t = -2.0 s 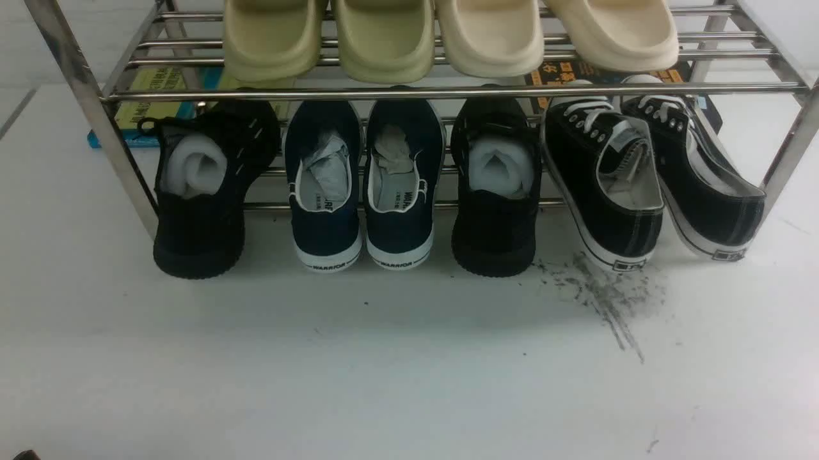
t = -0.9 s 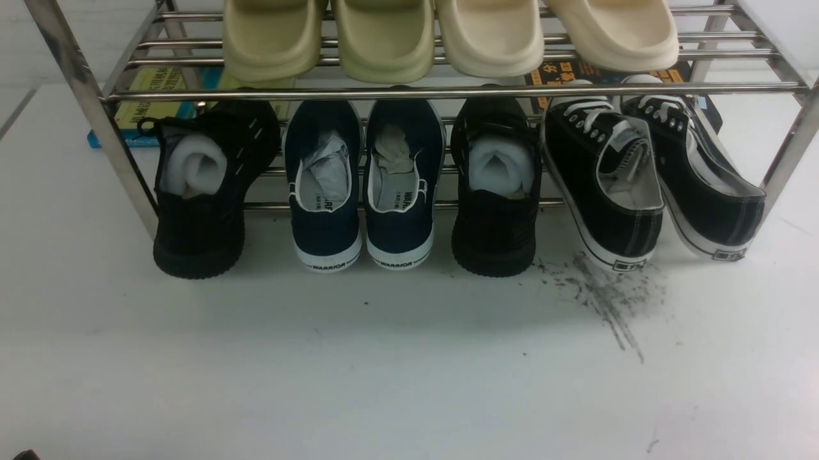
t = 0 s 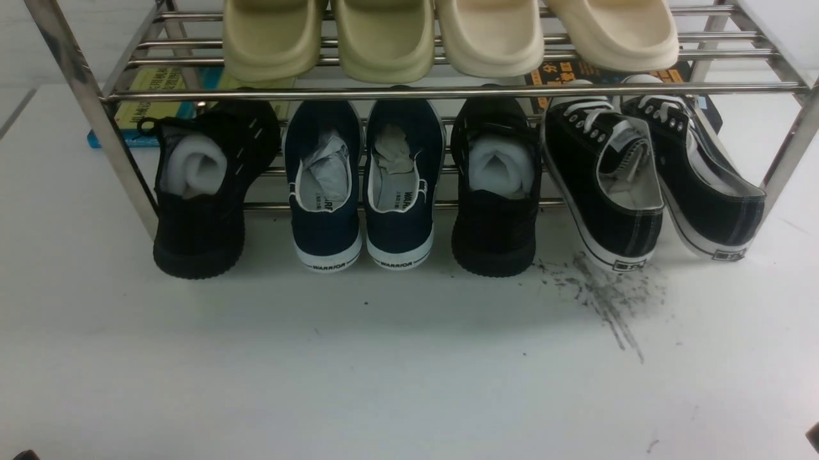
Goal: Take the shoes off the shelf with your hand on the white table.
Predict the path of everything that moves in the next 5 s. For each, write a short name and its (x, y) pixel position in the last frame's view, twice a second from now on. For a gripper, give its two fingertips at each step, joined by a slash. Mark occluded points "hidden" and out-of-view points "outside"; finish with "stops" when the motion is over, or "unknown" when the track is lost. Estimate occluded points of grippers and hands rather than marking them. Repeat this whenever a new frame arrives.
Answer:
black canvas sneaker with white laces: (604, 178) (604, 178) (604, 178) (604, 178) (604, 178) (604, 178) (650, 261) (695, 345) (714, 416) (617, 427) (502, 395)
robot's right gripper: outside outside (791, 330)/(793, 330) (635, 218)/(648, 211) (588, 184)/(620, 171) (578, 208)/(599, 199) (654, 211)/(655, 210) (750, 364)/(752, 363) outside outside (469, 444)/(473, 442)

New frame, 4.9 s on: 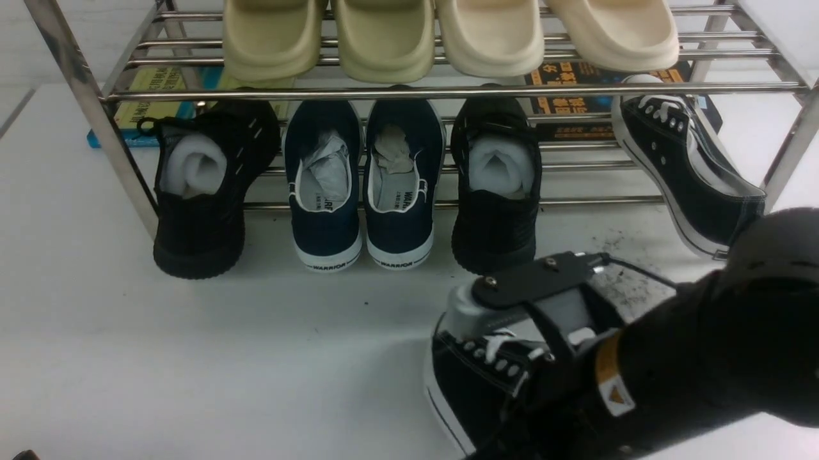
black canvas sneaker with white laces: (517, 396) (443, 391) stops
black canvas sneaker with white laces: (692, 170) (692, 170) hidden hidden hidden hidden (692, 170) (729, 177) (738, 236) (614, 374) (568, 390)
robot's right gripper: (495, 459)/(498, 458) (395, 435)/(411, 430) (387, 434)/(424, 422) (532, 283)/(579, 253) (775, 198)/(775, 198) (698, 191)/(731, 186) (668, 196)/(705, 182) (716, 196)/(717, 196) (797, 258)/(799, 257) (640, 459)/(642, 459) outside

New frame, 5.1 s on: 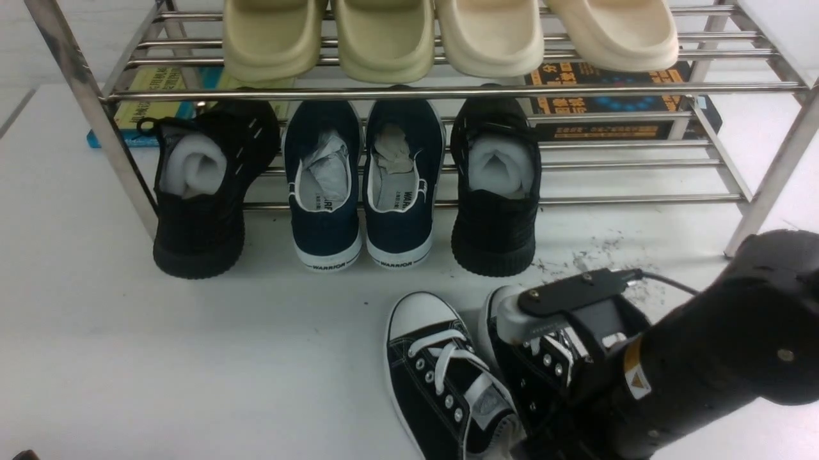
black canvas sneaker with white laces: (563, 387) (558, 374) (558, 372) (552, 374) (545, 376) stops
robot's right gripper: (557, 456)/(559, 455) (542, 415)/(545, 413) (537, 447)/(550, 441) (475, 454)/(504, 444) (487, 443)/(514, 425) (692, 387)/(701, 377) outside (818, 380)/outside (817, 381)/outside (816, 382)/outside outside

